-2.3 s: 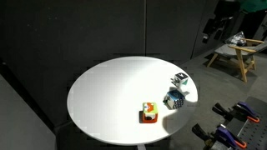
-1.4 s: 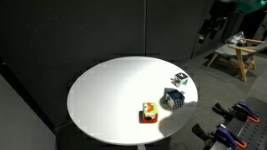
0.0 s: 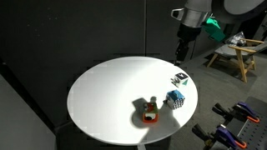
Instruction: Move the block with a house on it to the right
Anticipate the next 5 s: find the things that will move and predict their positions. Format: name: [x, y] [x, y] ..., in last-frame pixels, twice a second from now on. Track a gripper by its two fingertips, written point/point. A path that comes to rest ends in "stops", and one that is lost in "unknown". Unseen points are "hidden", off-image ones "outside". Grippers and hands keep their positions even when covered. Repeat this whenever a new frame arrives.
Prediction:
gripper: [178, 55]/[177, 65] [173, 62]/[175, 73] [173, 62]/[175, 72] [173, 62]/[175, 73] [171, 64]/[175, 74] [167, 70]/[173, 82] [163, 79]/[168, 92] [158, 86]/[161, 100] [153, 89]/[154, 102] [150, 92]/[152, 105] [151, 95]/[153, 108]

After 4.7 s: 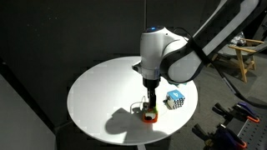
colorful orange and green soft block: [150, 112] [150, 112] [150, 112] [150, 112] [150, 112] [150, 112] [150, 112] [150, 112] [151, 110] [151, 102] [155, 93]
gripper: [150, 93]/[152, 106] [151, 96]/[154, 109] [151, 96]/[154, 109] [152, 97]/[155, 110] [153, 99]/[156, 111] [153, 101]/[156, 114] [152, 102]/[155, 113] [152, 104]/[153, 110] [153, 104]/[154, 108] [154, 96]/[154, 99] [158, 88]/[158, 91]

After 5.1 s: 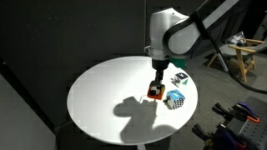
colorful orange and green soft block: [156, 90] [163, 84] [165, 82] [165, 82] [165, 80] [165, 72] [169, 65] [170, 64] [169, 70] [169, 72] [168, 74]
gripper: [160, 85]/[159, 88] [168, 79]/[166, 81] [170, 78]/[168, 80] [170, 78]/[168, 80] [170, 77]/[168, 79] [170, 68]/[167, 69] [174, 62]/[171, 62] [174, 61]/[171, 61] [172, 67]/[169, 67] [170, 72]/[167, 72] [170, 72]/[167, 72]

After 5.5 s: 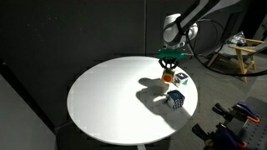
colorful orange and green soft block: [168, 75] [167, 79] [166, 83] stops
gripper: [170, 73]/[167, 73] [171, 75]/[168, 75] [175, 76]/[167, 75] [178, 75]/[165, 74] [179, 71]/[166, 72] [181, 69]/[168, 72] [184, 69]/[172, 74] [186, 69]/[177, 76] [192, 68]/[184, 75] [193, 68]/[186, 74] [196, 65]/[188, 71]

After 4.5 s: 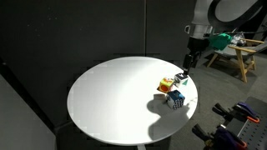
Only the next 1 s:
gripper: [194, 68]/[186, 74] [196, 65]/[189, 71] [202, 63]/[195, 69]

